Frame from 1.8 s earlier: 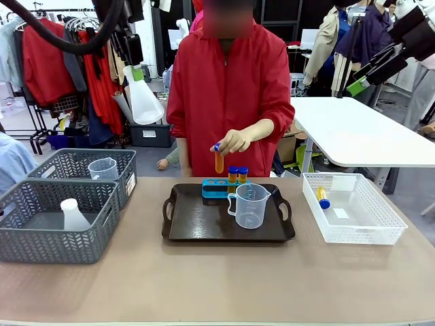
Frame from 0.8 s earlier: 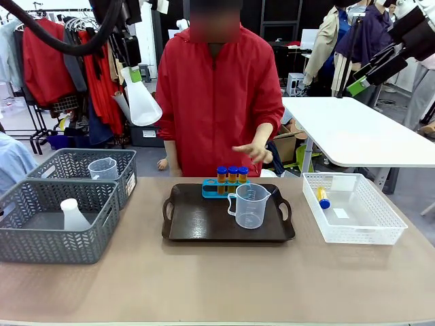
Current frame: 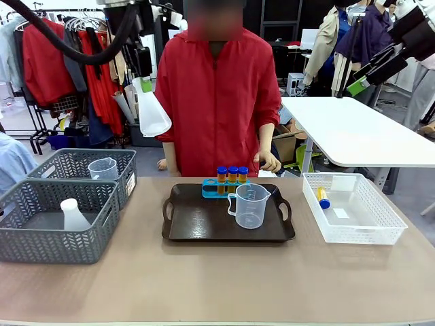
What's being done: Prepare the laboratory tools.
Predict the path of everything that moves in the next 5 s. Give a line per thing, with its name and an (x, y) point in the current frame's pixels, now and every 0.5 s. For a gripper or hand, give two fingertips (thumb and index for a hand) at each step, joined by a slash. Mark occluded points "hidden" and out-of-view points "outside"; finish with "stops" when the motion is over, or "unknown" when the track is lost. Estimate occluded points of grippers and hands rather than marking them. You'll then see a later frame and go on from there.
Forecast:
translucent white conical flask: (152, 109) (171, 122) (190, 139) (199, 156) (200, 157) (202, 170) (204, 183) (205, 194) (205, 199) (205, 205) (205, 206)
blue-capped test tube of amber liquid: (323, 198) (323, 198) (323, 198) (328, 191) (329, 183) (329, 165) (321, 139) (289, 91) (266, 52) (243, 13) hidden
hand on the right: (255, 161)/(262, 168) (303, 155)/(308, 159) (319, 198)/(330, 202) (325, 190)/(337, 195) (324, 178)/(338, 180) (330, 158)/(342, 160) (327, 131)/(337, 135) (293, 81)/(298, 87) (272, 44)/(272, 48) (251, 7)/(246, 8) outside
robot's left gripper: (149, 92)/(145, 89) (171, 106)/(167, 101) (192, 126)/(190, 120) (200, 142)/(199, 137) (201, 144)/(200, 138) (203, 150)/(201, 144) (206, 171)/(204, 165) (208, 184)/(206, 178) (208, 192)/(207, 185) (209, 194)/(206, 186) (209, 189)/(204, 175)

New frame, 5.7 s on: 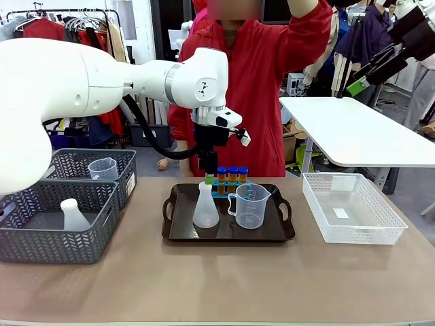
blue-capped test tube of amber liquid: hidden hidden hidden (226, 41) (220, 91) (213, 153) (211, 179) stops
hand on the right: outside outside outside (224, 24)/(220, 17) (218, 76)/(217, 73) (210, 141)/(213, 142) (213, 158)/(219, 162) (234, 156)/(241, 160) outside outside outside
robot's left gripper: (209, 184)/(203, 171) (209, 185)/(203, 171) (208, 185)/(203, 171) (195, 160)/(190, 148) (184, 144)/(181, 134) (173, 134)/(173, 123) (174, 135)/(174, 124) (170, 119)/(170, 112) (140, 99)/(143, 92) (136, 85)/(138, 75) (136, 79)/(138, 69)

